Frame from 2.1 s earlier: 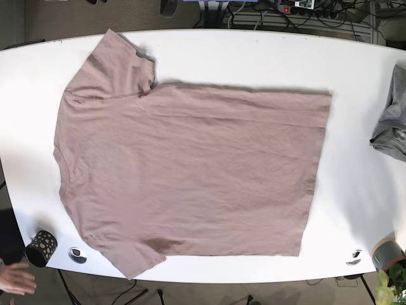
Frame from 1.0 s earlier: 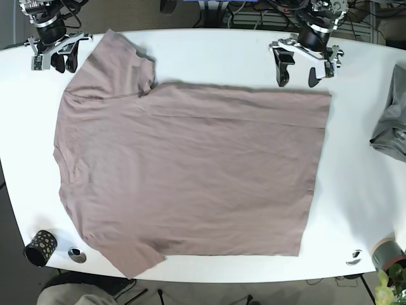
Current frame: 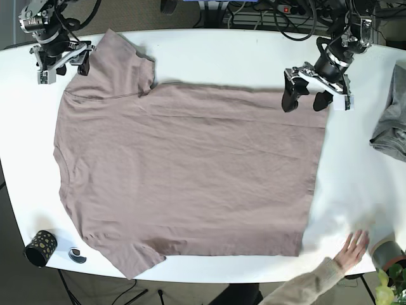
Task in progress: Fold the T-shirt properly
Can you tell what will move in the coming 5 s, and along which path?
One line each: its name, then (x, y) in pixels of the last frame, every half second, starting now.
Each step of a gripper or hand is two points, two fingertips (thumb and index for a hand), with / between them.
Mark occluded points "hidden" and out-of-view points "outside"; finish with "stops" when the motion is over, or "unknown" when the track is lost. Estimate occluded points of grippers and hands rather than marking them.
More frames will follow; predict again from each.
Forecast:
human hand: (351, 234)/(361, 230) (390, 140)/(404, 134) outside outside outside outside outside outside outside outside outside
robot's left gripper: (318, 106)/(289, 106) (321, 113)/(292, 112) (322, 115)/(293, 114) (322, 114)/(293, 114) (322, 114)/(293, 113) (325, 115)/(296, 114) (345, 118)/(319, 123) (350, 111)/(327, 119) (343, 102)/(324, 110) (329, 100)/(311, 107) (319, 110)/(319, 110)
robot's right gripper: (82, 74)/(63, 73) (76, 74)/(60, 69) (92, 67)/(77, 62) (99, 55)/(84, 51) (108, 51)/(94, 48) (114, 51)/(100, 48) (116, 47)/(111, 46) (114, 46)/(114, 46) stops

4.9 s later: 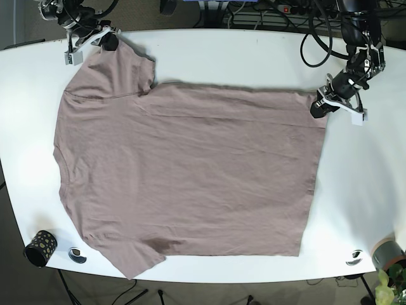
dusty pink T-shirt: (180, 164) (186, 156) (193, 148) (198, 144) (196, 159) (194, 167) (194, 171) stops
robot's left gripper: (321, 110)/(317, 111) (318, 109)/(318, 109) (330, 92)/(329, 92) (344, 98)/(344, 98) (324, 145)/(324, 145) (329, 163)/(329, 163) (336, 186)/(336, 186) (332, 182)/(332, 182) (347, 182)/(319, 178) (342, 159)/(317, 151) (341, 151)/(315, 142)
robot's right gripper: (112, 47)/(111, 47) (106, 53)/(106, 53) (104, 40)/(104, 40) (100, 49)/(100, 49) (83, 97)/(83, 97) (88, 137)/(87, 137) (90, 153)/(90, 153) (92, 163)/(92, 163) (89, 166)/(68, 162) (88, 127)/(67, 129) (92, 102)/(72, 104)

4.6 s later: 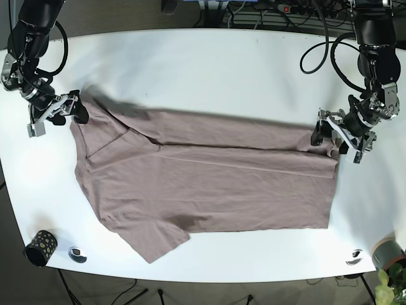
dusty pink T-shirt: (194, 173) (194, 173) (194, 173) (200, 160) (208, 143) (216, 126) (215, 122) (215, 119) stops
robot's left gripper: (341, 154)/(315, 145) (341, 150)/(316, 142) (336, 146)/(325, 143) (329, 143)/(328, 143) (345, 121)/(344, 121) (364, 88)/(363, 88) (398, 98)/(375, 91) (362, 107)/(338, 97) (361, 95)/(338, 86) (371, 126)/(347, 117) (379, 148)/(355, 140)
robot's right gripper: (85, 121)/(65, 123) (93, 103)/(73, 105) (92, 107)/(85, 108) (89, 105)/(88, 105) (83, 89)/(82, 90) (88, 63)/(76, 65) (90, 71)/(66, 74) (110, 74)/(86, 79) (104, 98)/(79, 102) (104, 125)/(80, 130) (110, 161)/(89, 164)

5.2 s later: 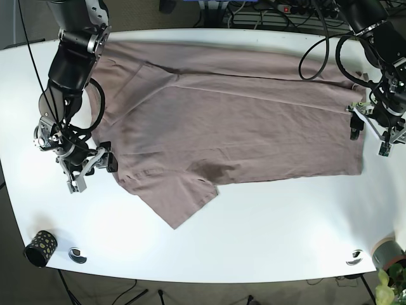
dusty pink T-shirt: (215, 119) (215, 119) (215, 119) (215, 119) (215, 119) (215, 119) (215, 119) (213, 118) (212, 117) (209, 106) (206, 93)
robot's left gripper: (380, 148)/(355, 140) (380, 146)/(355, 138) (383, 147)/(357, 140) (393, 158)/(362, 164) (377, 159)/(349, 166) (365, 164)/(343, 166) (353, 169)/(352, 169) (349, 172)/(348, 172) (357, 166)/(357, 166) (370, 151)/(369, 151) (367, 119)/(366, 118)
robot's right gripper: (112, 169)/(92, 171) (122, 178)/(103, 177) (145, 182)/(125, 183) (136, 181)/(134, 181) (136, 181)/(135, 181) (135, 181)/(133, 181) (135, 181)/(134, 181) (127, 186)/(125, 186) (115, 177)/(114, 177) (95, 154)/(93, 155) (89, 111)/(88, 111)

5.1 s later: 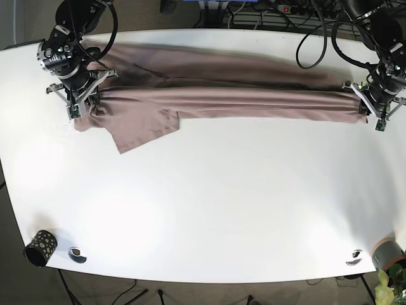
robot's left gripper: (366, 115)/(365, 115) (378, 110)/(353, 103) (370, 125)/(344, 115) (356, 108)/(331, 99) (357, 102)/(333, 93) (357, 102)/(333, 93) (356, 101)/(332, 92) (360, 106)/(336, 98) (362, 106)/(338, 97) (371, 128)/(345, 120) (346, 119)/(320, 109)
robot's right gripper: (90, 103)/(89, 103) (101, 98)/(71, 100) (118, 125)/(88, 132) (132, 133)/(106, 137) (146, 136)/(121, 139) (137, 132)/(133, 132) (122, 134)/(121, 134) (105, 103)/(104, 103) (104, 87)/(93, 88) (120, 91)/(95, 94) (142, 83)/(119, 89)

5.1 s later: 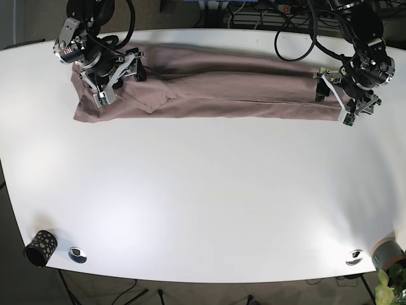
dusty pink T-shirt: (204, 86) (203, 100) (202, 109) (202, 118) (202, 119) (202, 119) (195, 120) (188, 120) stops
robot's left gripper: (346, 115)/(320, 104) (346, 121)/(322, 112) (354, 137)/(330, 132) (368, 126)/(343, 128) (353, 126)/(330, 128) (339, 125)/(336, 125) (312, 142)/(308, 141) (240, 139)/(237, 136) (276, 150)/(256, 134) (296, 153)/(272, 133) (290, 143)/(268, 123)
robot's right gripper: (140, 80)/(119, 85) (139, 105)/(120, 108) (130, 129)/(111, 132) (129, 126)/(111, 128) (129, 126)/(111, 129) (129, 126)/(111, 129) (129, 126)/(111, 129) (129, 126)/(111, 129) (129, 126)/(111, 129) (133, 129)/(115, 131) (134, 129)/(115, 131)

